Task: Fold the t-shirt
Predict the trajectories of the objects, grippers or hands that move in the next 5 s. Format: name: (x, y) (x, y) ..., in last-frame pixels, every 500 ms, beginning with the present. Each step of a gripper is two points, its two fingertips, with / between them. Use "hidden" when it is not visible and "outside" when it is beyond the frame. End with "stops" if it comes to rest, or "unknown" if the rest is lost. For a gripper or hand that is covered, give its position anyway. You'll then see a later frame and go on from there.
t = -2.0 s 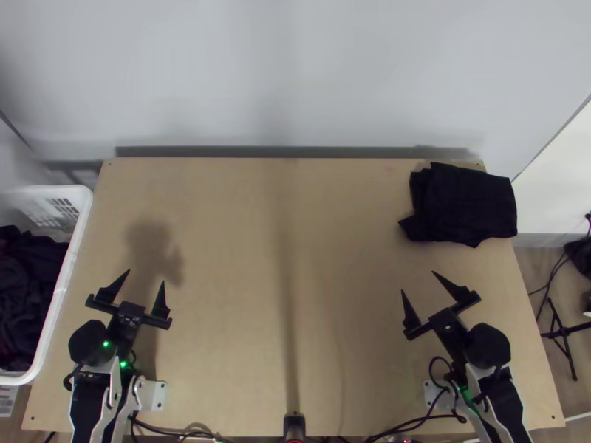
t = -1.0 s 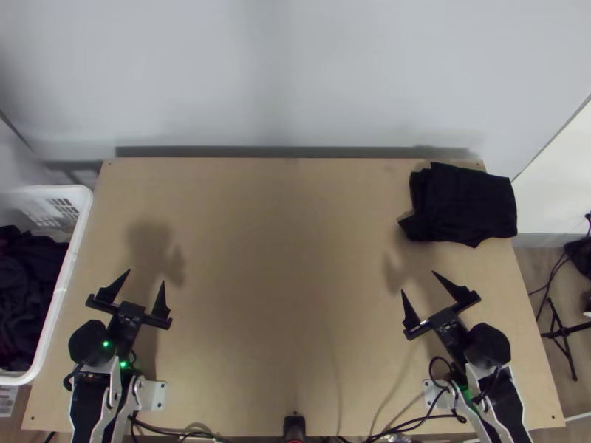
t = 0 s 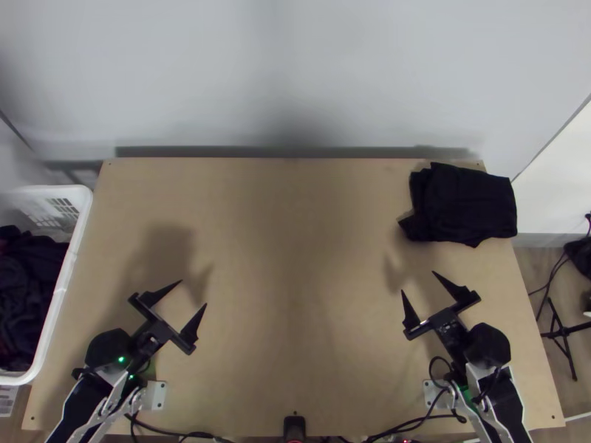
robot's left gripper: (187, 284)/(210, 310) (192, 287)/(214, 314) (196, 290)/(217, 318) (207, 299)/(224, 330) (195, 288)/(216, 316) (121, 264)/(158, 275) (42, 268)/(86, 264) outside/(22, 259) outside outside outside
robot's right gripper: (399, 292)/(432, 271) (399, 292)/(432, 271) (399, 292)/(431, 271) (396, 294)/(428, 272) (404, 285)/(439, 266) (424, 266)/(464, 252) (457, 216)/(503, 207) (448, 192)/(497, 178) (446, 174)/(497, 159) (454, 165)/(506, 152) (467, 156)/(521, 146)

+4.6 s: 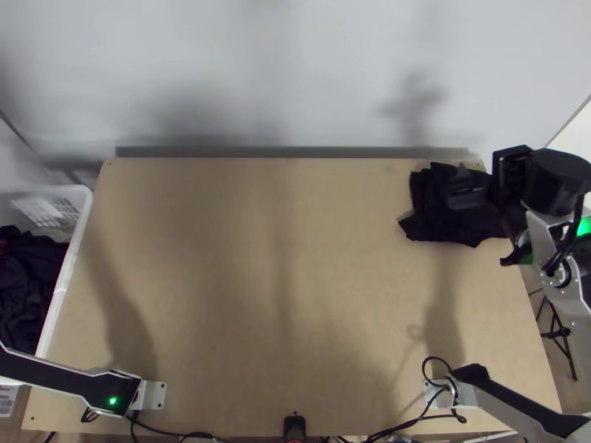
red t-shirt: (3, 247) (3, 247) (3, 247) (4, 246) (13, 244) (42, 260) (124, 268) (194, 275) (218, 277) (242, 279) (240, 279)
robot's left gripper: outside outside outside outside outside (62, 219)/(62, 219) (172, 234)/(172, 235) (273, 233)/(273, 233) (318, 235)/(330, 261) (274, 222)/(292, 249) (178, 244)/(198, 270)
robot's right gripper: (457, 163)/(510, 151) (468, 156)/(521, 146) (470, 155)/(524, 146) (470, 155)/(523, 146) (462, 162)/(514, 152) (462, 195)/(509, 185) (478, 217)/(530, 210) (473, 231)/(523, 222) (464, 235)/(511, 227) (444, 244)/(487, 233) (391, 256)/(424, 234)

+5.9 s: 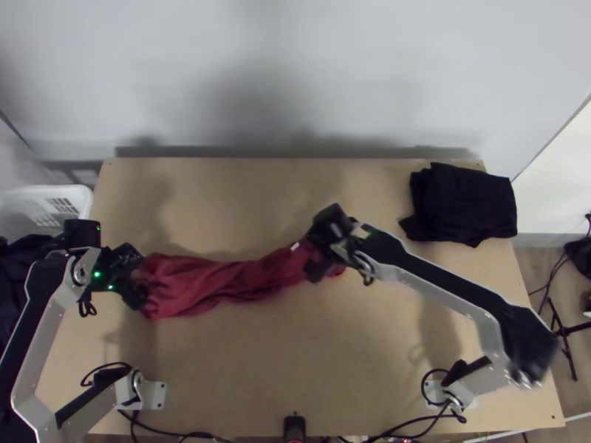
red t-shirt: (235, 280) (235, 280) (233, 279) (233, 278) (235, 271) (228, 253) (229, 252) (228, 260) (213, 251) (238, 257) (272, 278)
robot's left gripper: (127, 269)/(148, 293) (125, 277)/(146, 301) (132, 286)/(150, 311) (156, 304)/(162, 314) (151, 289)/(151, 289) (109, 236)/(109, 236) (109, 218)/(109, 218) (127, 210)/(127, 210) (99, 185)/(99, 185) (236, 214)/(236, 214) (344, 307)/(344, 310)
robot's right gripper: (304, 261)/(324, 234) (294, 260)/(307, 242) (296, 252)/(298, 250) (298, 245)/(299, 243) (305, 232)/(306, 231) (327, 220)/(329, 219) (336, 238)/(339, 235) (333, 252)/(346, 237) (345, 242)/(364, 225) (365, 235)/(386, 220) (429, 218)/(456, 209)

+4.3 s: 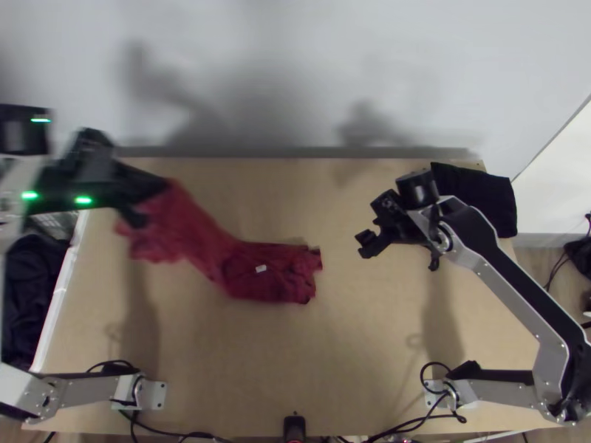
red t-shirt: (219, 247) (268, 272) (278, 287) (284, 293) (284, 292) (284, 292) (284, 292) (284, 292) (287, 289) (304, 286) (333, 285)
robot's left gripper: (173, 185)/(173, 185) (316, 279)/(316, 279) (354, 295)/(360, 328) (276, 236)/(288, 268) (206, 242)/(222, 271) (192, 248)/(211, 274) (194, 251)/(212, 275) (189, 247)/(208, 270) (188, 247)/(207, 269) (208, 232)/(225, 254) (242, 233)/(256, 256)
robot's right gripper: (353, 238)/(373, 222) (408, 218)/(433, 208) (431, 224)/(459, 216) (394, 263)/(418, 248) (352, 287)/(369, 266) (304, 274)/(319, 253) (271, 262)/(287, 243) (270, 258)/(279, 247) (274, 244)/(274, 243) (341, 241)/(341, 241) (422, 241)/(423, 241)

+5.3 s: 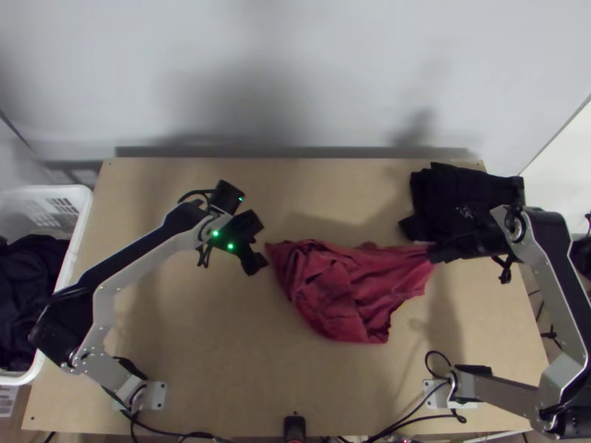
red t-shirt: (344, 284) (346, 284) (335, 274) (303, 248) (282, 244) (274, 260) (275, 265) (276, 266) (276, 266) (271, 261) (264, 255)
robot's left gripper: (254, 244)/(267, 268) (267, 246)/(278, 267) (254, 248)/(254, 248) (199, 198)/(199, 198) (195, 254)/(195, 254) (193, 246)/(193, 246) (194, 214)/(211, 234) (198, 271)/(207, 304) (198, 294)/(206, 325) (204, 293)/(210, 306) (192, 271)/(192, 271)
robot's right gripper: (426, 252)/(426, 252) (425, 254)/(425, 254) (430, 250)/(430, 250) (422, 239)/(422, 239) (403, 263)/(403, 263) (405, 258)/(405, 258) (396, 252)/(396, 252) stops

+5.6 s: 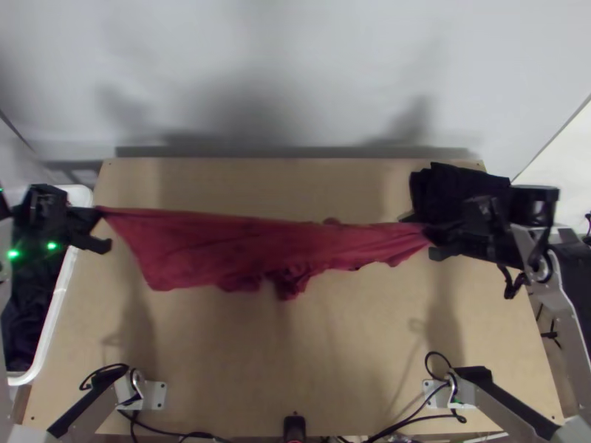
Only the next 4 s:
red t-shirt: (257, 247) (268, 236) (273, 266) (290, 276) (281, 279) (277, 280) stops
robot's left gripper: (105, 213)/(105, 213) (86, 183)/(86, 183) (109, 218)/(109, 218) (167, 234)/(167, 234) (189, 244)/(199, 252) (172, 254)/(189, 276) (184, 269)/(193, 298) (193, 270)/(199, 299) (193, 264)/(199, 291)
robot's right gripper: (420, 230)/(420, 230) (432, 187)/(432, 187) (437, 208)/(437, 208) (410, 220)/(410, 220) (373, 225)/(373, 225) (365, 232)/(365, 232) (367, 237)/(367, 237) (371, 238)/(371, 238) (372, 240)/(373, 240)

